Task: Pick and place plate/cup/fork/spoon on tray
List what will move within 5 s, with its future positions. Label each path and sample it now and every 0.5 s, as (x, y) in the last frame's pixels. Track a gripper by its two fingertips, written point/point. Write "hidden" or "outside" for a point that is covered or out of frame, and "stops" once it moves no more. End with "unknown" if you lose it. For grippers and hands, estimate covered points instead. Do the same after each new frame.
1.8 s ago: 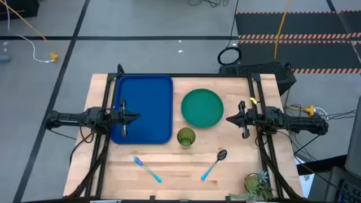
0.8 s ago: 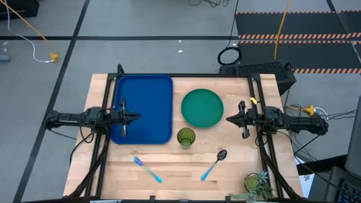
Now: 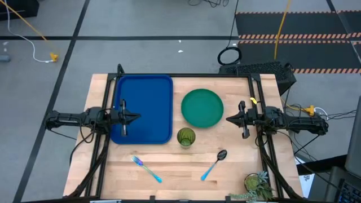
robot's left gripper: (141, 115)/(141, 116) (141, 115)/(141, 116) (141, 115)/(141, 116) (141, 115)/(141, 116) (137, 111)/(137, 112) (124, 107)/(124, 108) (132, 103)/(132, 104) (144, 111)/(144, 112) (156, 119)/(156, 120) (160, 129)/(160, 130) (164, 133)/(164, 134)
robot's right gripper: (226, 120)/(226, 120) (226, 120)/(226, 120) (226, 120)/(226, 120) (226, 120)/(226, 120) (226, 120)/(226, 120) (226, 120)/(226, 120) (226, 120)/(226, 120) (232, 117)/(232, 117) (230, 106)/(230, 106) (211, 113)/(211, 113) (203, 133)/(203, 131)

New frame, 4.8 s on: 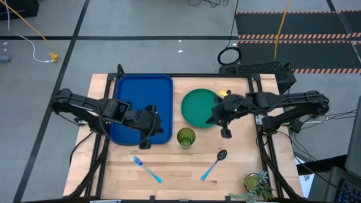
green translucent cup: (186, 138) (186, 138) (186, 138) (187, 138) (189, 136) (189, 134) (189, 133) (189, 131) (188, 135) (188, 141) (189, 144)
robot's left gripper: (164, 131)/(164, 132) (164, 135)/(164, 136) (166, 135)/(166, 136) (169, 135)/(169, 136) (180, 138)/(179, 138) (185, 139)/(182, 145) (187, 138)/(182, 144) (183, 134)/(179, 139) (182, 135)/(179, 139) (184, 140)/(180, 143) (184, 141)/(180, 144)
robot's right gripper: (206, 124)/(206, 124) (199, 143)/(198, 138) (194, 147)/(192, 142) (195, 144)/(193, 141) (194, 141)/(194, 141) (194, 142)/(194, 142) (194, 140)/(194, 140) (195, 139)/(195, 139) (195, 140)/(195, 140) (195, 144)/(195, 144) (195, 146)/(195, 146)

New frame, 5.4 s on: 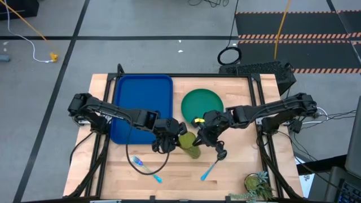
green translucent cup: (189, 145) (191, 137) (189, 130) (183, 112) (167, 84) (156, 70) (160, 64) (160, 72) (161, 76) stops
robot's left gripper: (181, 144)/(180, 144) (181, 141)/(181, 141) (181, 135)/(180, 135) (175, 118)/(175, 118) (161, 92)/(161, 92) (152, 79)/(152, 79) (157, 73)/(157, 73) (158, 77)/(158, 78) (159, 82)/(159, 82) (159, 81)/(159, 82) (161, 78)/(161, 81)
robot's right gripper: (194, 146)/(193, 145) (191, 144)/(187, 137) (202, 137)/(201, 128) (204, 136)/(204, 126) (202, 130)/(202, 122) (199, 127)/(199, 118) (201, 124)/(201, 116) stops

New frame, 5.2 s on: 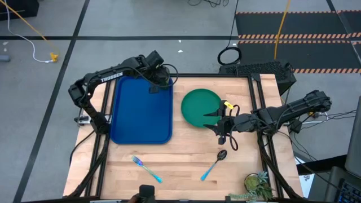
green round plate: (202, 108) (202, 108) (202, 108) (202, 108) (202, 108) (202, 109) (203, 112) (201, 118) (198, 120) stops
robot's left gripper: (161, 78)/(161, 81) (162, 75)/(163, 80) (162, 74)/(163, 80) (171, 100)/(171, 107) (179, 121)/(179, 128) (186, 128)/(186, 135) (191, 130)/(191, 138) (197, 131)/(196, 139) (197, 134)/(195, 144) (197, 138)/(196, 142) (196, 140)/(196, 141)
robot's right gripper: (204, 124)/(204, 115) (204, 125)/(204, 116) (205, 132)/(204, 123) (208, 133)/(207, 126) (207, 133)/(207, 127) (204, 130)/(204, 128) (204, 130)/(204, 130) (204, 136)/(204, 136) (203, 140)/(203, 140) stops

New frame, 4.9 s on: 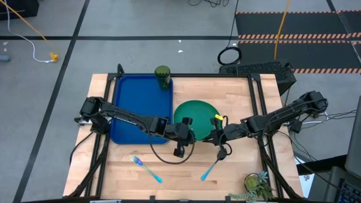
green round plate: (197, 120) (193, 121) (181, 120) (162, 116) (150, 111) (142, 107) (147, 103) stops
robot's left gripper: (196, 140)/(196, 141) (194, 143)/(194, 143) (185, 138)/(185, 139) (170, 137)/(170, 137) (162, 130)/(162, 130) (156, 122)/(156, 122) (160, 118)/(160, 118) (160, 118)/(160, 119) (159, 118)/(160, 119) stops
robot's right gripper: (202, 141)/(202, 141) (202, 141)/(201, 138) (207, 143)/(205, 135) (206, 139)/(205, 131) stops

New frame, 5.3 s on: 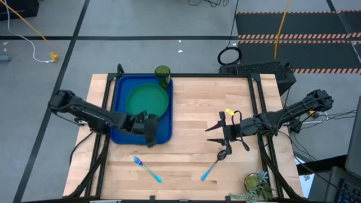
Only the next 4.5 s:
robot's left gripper: (157, 128)/(159, 132) (151, 155)/(153, 158) (144, 175)/(147, 176) (147, 172)/(150, 172) (144, 168)/(148, 168) (140, 167)/(144, 167) (140, 167)/(144, 168) (142, 167)/(143, 167) (143, 165)/(144, 165) (147, 167)/(147, 167)
robot's right gripper: (207, 139)/(205, 131) (210, 137)/(209, 130) (213, 136)/(212, 128) stops

